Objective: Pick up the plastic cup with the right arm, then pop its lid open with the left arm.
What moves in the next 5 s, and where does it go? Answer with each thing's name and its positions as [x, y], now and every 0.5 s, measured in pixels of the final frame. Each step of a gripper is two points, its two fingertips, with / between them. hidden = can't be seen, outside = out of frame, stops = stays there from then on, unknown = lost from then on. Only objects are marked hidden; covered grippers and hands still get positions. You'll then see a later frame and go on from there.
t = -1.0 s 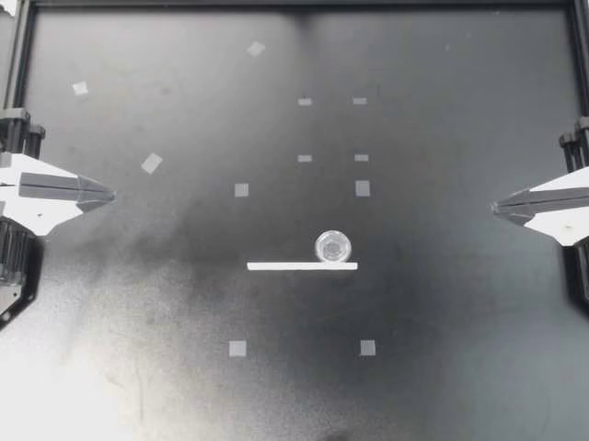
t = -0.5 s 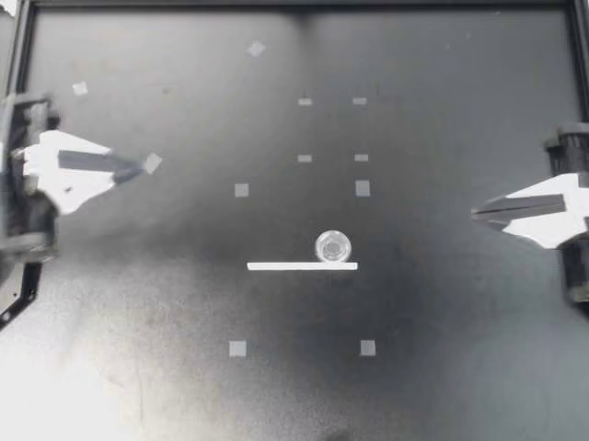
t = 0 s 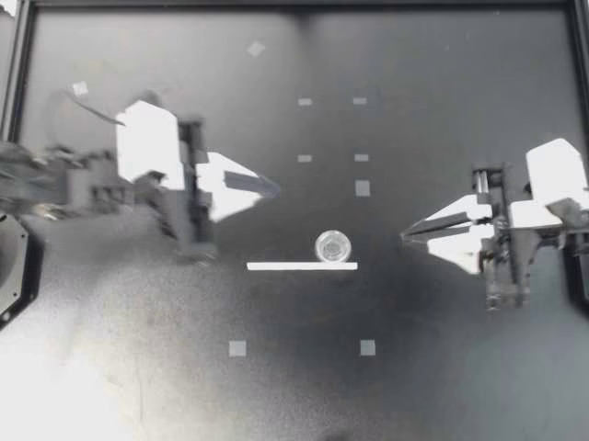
clear plastic cup: [333, 247] [333, 247] [333, 247] [333, 247] [329, 246] [333, 248] [333, 256] [332, 260] [358, 242] [353, 237] [339, 236]
clear plastic lid: [333, 246] [333, 246] [333, 246] [333, 246] [329, 245] [325, 248] [325, 255] [325, 259] [354, 241] [349, 237] [336, 236]
robot's left gripper: [257, 189]/[257, 189] [297, 226]/[297, 226] [307, 234]/[307, 234] [314, 238]/[314, 238] [312, 241]/[312, 241] [310, 244]/[310, 244] [310, 244]/[310, 244] [311, 244]/[311, 244] [289, 221]/[289, 221] [239, 198]/[238, 199] [271, 216]/[267, 205]
robot's right gripper: [410, 236]/[409, 221] [364, 274]/[371, 225] [351, 274]/[362, 228] [342, 271]/[354, 225] [331, 268]/[342, 221] [323, 271]/[333, 224] [329, 280]/[332, 242] [334, 276]/[335, 250] [353, 262]/[353, 240] [379, 238]/[375, 212] [345, 248]/[340, 222]

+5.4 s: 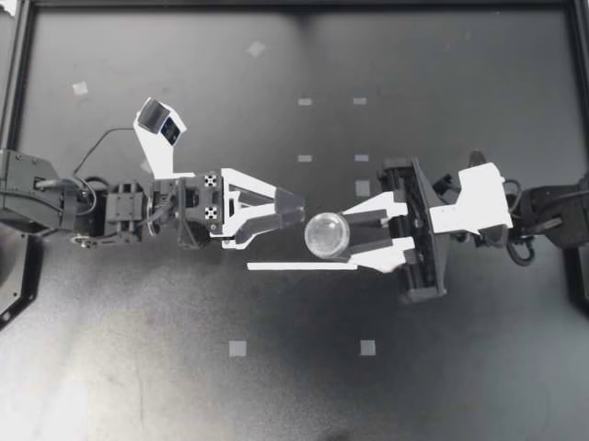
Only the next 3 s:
clear plastic cup: [329, 235] [335, 231] [348, 226] [357, 222] stops
clear plastic lid: [326, 235] [331, 233] [357, 222] [380, 215] [389, 216] [398, 217] [403, 218]
robot's left gripper: [285, 217]/[279, 203] [287, 221]/[279, 208] [280, 206]/[269, 223] [270, 174]/[266, 250] [270, 173]/[268, 252] [274, 177]/[272, 255] [274, 177]/[272, 255]
robot's right gripper: [330, 246]/[326, 221] [324, 239]/[321, 216] [338, 242]/[335, 220] [360, 235]/[354, 209] [356, 238]/[351, 212] stops

